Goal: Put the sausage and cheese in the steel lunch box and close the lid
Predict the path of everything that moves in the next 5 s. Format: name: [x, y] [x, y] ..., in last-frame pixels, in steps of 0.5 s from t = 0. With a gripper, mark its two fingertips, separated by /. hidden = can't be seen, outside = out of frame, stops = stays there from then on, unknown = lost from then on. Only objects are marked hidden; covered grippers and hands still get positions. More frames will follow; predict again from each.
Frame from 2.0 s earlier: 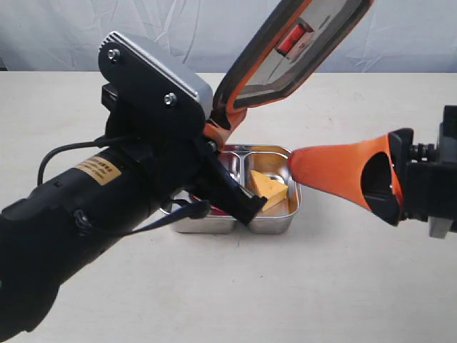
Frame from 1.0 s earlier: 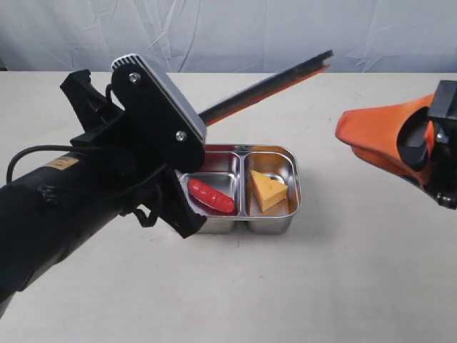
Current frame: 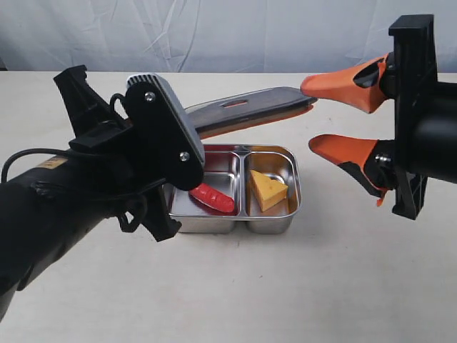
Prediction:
transparent lid with orange valve: [241, 111] [242, 101] [244, 107] [240, 112] [247, 121] [258, 123] [270, 146] [261, 126] [243, 120] [232, 111] [235, 124]
robot's left gripper: [166, 124]/[169, 129] [175, 130]/[178, 135] [178, 142]/[181, 147] [186, 147]/[207, 189] [179, 162]/[199, 204] [143, 168]/[163, 208] [84, 126]/[118, 164] [73, 139]/[105, 169] [79, 149]/[109, 178] [149, 181]/[153, 217] [137, 163]/[146, 193]
robot's right gripper: [306, 82]/[316, 139] [297, 86]/[301, 115] [284, 89]/[290, 105] [280, 105]/[288, 116] [286, 106]/[294, 116] [293, 109]/[303, 117] [307, 114]/[313, 118] [299, 97]/[304, 102] [284, 85]/[289, 90] [275, 79]/[281, 86] [278, 82]/[284, 90]

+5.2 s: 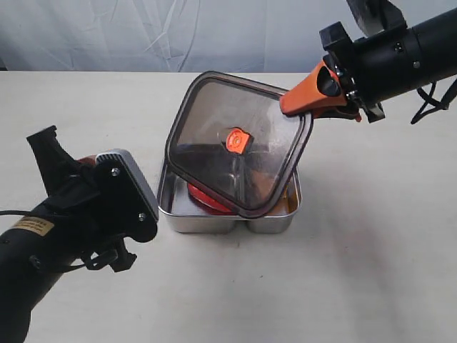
transparent lid with orange valve: [239, 142] [253, 160] [236, 156] [225, 152] [204, 120] [216, 90] [204, 99] [186, 125] [194, 129] [202, 144] [218, 156]
robot's left gripper: [119, 153]/[136, 181] [108, 155]/[127, 182] [107, 157]/[126, 183] [147, 164]/[159, 193] [160, 174]/[175, 214] [121, 146]/[148, 185] [163, 143]/[177, 187] [161, 142]/[169, 178] [163, 150]/[168, 172] [171, 163]/[174, 185] [182, 176]/[184, 195]
robot's right gripper: [281, 103]/[287, 110] [291, 123]/[298, 126] [280, 124]/[285, 122] [268, 119]/[274, 121] [252, 80]/[258, 88] [269, 54]/[274, 64] [263, 58]/[268, 69] [236, 84]/[242, 94] [243, 92]/[250, 102] [258, 112]/[266, 118] [269, 119]/[279, 125]

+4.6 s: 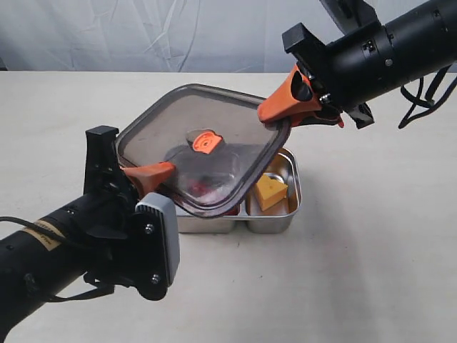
transparent lid with orange valve: [204, 147] [221, 158] [242, 179] [245, 186] [241, 190] [238, 195] stops
robot's left gripper: [173, 166]/[175, 187] [190, 182]/[191, 201] [224, 198]/[224, 216] [230, 211]/[229, 228] [232, 212]/[230, 230] [227, 211]/[226, 231] [223, 208]/[222, 235] [215, 203]/[217, 243] [208, 204]/[211, 244] [202, 200]/[208, 240] [183, 188]/[193, 229]
robot's right gripper: [262, 116]/[270, 122] [273, 122]/[284, 128] [292, 143]/[304, 146] [290, 151]/[302, 152] [295, 144]/[320, 142] [295, 150]/[323, 156] [308, 184]/[339, 192] [295, 179]/[325, 192] [302, 188]/[333, 200] [300, 183]/[330, 199] [339, 211]/[339, 212]

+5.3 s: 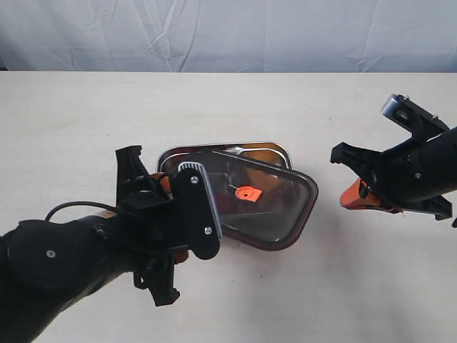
robot's left gripper: [179, 187]/[191, 228] [151, 181]/[167, 220] [110, 156]/[119, 171] [96, 143]/[106, 156] [96, 144]/[105, 156] [96, 145]/[105, 157] [94, 152]/[103, 165] [99, 154]/[108, 167] [104, 157]/[112, 170] [111, 164]/[120, 177] [117, 169]/[125, 182]
robot's right gripper: [344, 202]/[344, 202] [332, 260]/[332, 260] [272, 267]/[272, 267] [268, 274]/[268, 274] [271, 266]/[271, 266] [269, 272]/[269, 272] [324, 281]/[324, 281] [352, 227]/[352, 227] [378, 104]/[378, 104] [395, 110]/[395, 110] [361, 200]/[361, 200]

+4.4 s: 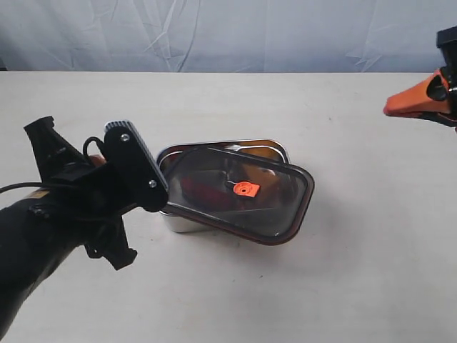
transparent lid with orange valve: [235, 193] [235, 193] [235, 193] [235, 193] [232, 190] [229, 188] [226, 174] [224, 168] stops
robot's left gripper: [112, 164]/[120, 176] [116, 169]/[124, 182] [120, 171]/[127, 183] [120, 171]/[127, 183] [120, 171]/[127, 183] [120, 171]/[127, 183] [112, 167]/[121, 179] stops
robot's right gripper: [387, 108]/[387, 108] [365, 196]/[365, 196] [330, 189]/[342, 216] [314, 205]/[323, 223] [289, 193]/[299, 209] [293, 197]/[296, 201] [287, 172]/[290, 176] [286, 159]/[290, 162] [291, 161]/[295, 164] [286, 155]/[290, 158] [287, 164]/[291, 167]

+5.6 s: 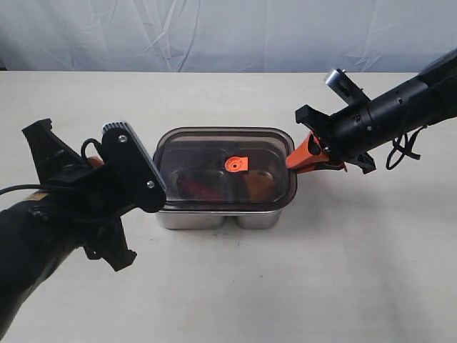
robot's left gripper: [110, 165]/[119, 178] [111, 166]/[119, 178] [113, 167]/[121, 179] [114, 168]/[122, 180] [114, 168]/[122, 180] [112, 166]/[120, 179] [75, 149]/[80, 155] [88, 158]/[89, 158] [88, 158]/[89, 158] [92, 159]/[92, 160] [96, 137]/[96, 137]
robot's right gripper: [285, 168]/[289, 170] [287, 169]/[290, 171] [286, 171]/[290, 173] [286, 171]/[290, 173] [277, 176]/[299, 189] [292, 177]/[311, 185] [328, 115]/[328, 115] [290, 122]/[290, 122] [276, 140]/[276, 140] [281, 144]/[281, 144] [289, 111]/[289, 111]

